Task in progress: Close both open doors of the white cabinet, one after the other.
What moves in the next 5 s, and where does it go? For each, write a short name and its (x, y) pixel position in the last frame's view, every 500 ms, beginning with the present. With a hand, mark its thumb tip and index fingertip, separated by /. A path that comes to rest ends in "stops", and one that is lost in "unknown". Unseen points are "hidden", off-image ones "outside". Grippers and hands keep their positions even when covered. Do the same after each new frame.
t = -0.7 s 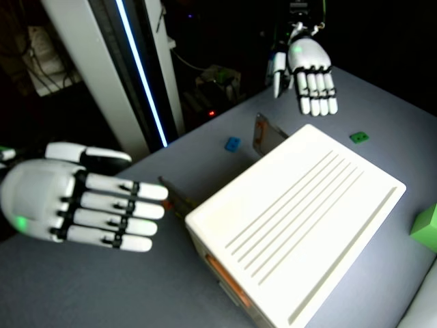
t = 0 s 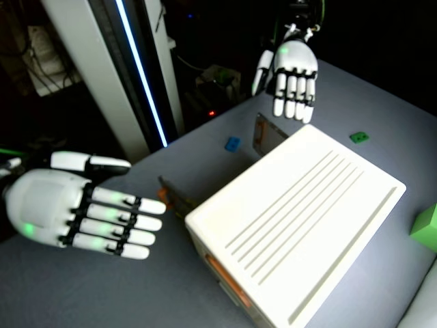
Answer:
transparent cabinet door with orange handle: (271, 141) (270, 142) (270, 142) (269, 142) (266, 145) (262, 151) (262, 159) hidden hidden hidden hidden
transparent cabinet door with orange handle: (180, 201) (180, 201) (180, 201) (180, 201) (180, 201) (180, 201) (180, 201) (180, 201) (181, 200) (183, 198) (188, 196)
left robot hand: (130, 165)/(165, 208) (129, 168)/(164, 210) (128, 171)/(163, 212) (128, 172)/(163, 214) (128, 172)/(163, 213) (128, 172)/(163, 213) (129, 171)/(163, 215) (130, 168)/(165, 209) (133, 166)/(170, 203) (137, 164)/(175, 197) (143, 160)/(182, 190)
right robot hand: (254, 94)/(277, 115) (255, 95)/(279, 115) (256, 95)/(280, 115) (259, 99)/(281, 121) (252, 106)/(268, 132) (243, 109)/(258, 135) (240, 114)/(252, 142) (238, 118)/(249, 146) (250, 115)/(267, 140) (265, 111)/(291, 132) (276, 106)/(308, 125)

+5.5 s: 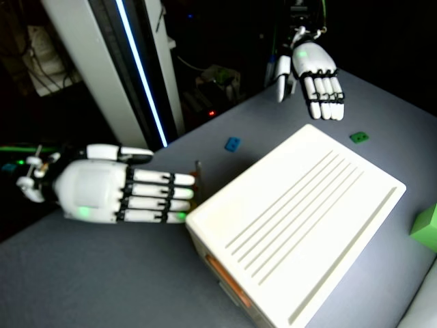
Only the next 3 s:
transparent cabinet door with orange handle: (198, 192) (210, 191) hidden hidden hidden hidden hidden
left robot hand: (153, 154)/(195, 180) (167, 147)/(210, 168) (175, 150)/(219, 169) (173, 148)/(218, 168) (155, 137)/(200, 161) (141, 135)/(183, 154) (147, 142)/(184, 152)
right robot hand: (280, 101)/(316, 118) (281, 101)/(316, 118) (281, 101)/(316, 118) (281, 100)/(317, 117) (284, 95)/(323, 105) (291, 88)/(342, 79) (296, 86)/(358, 61)

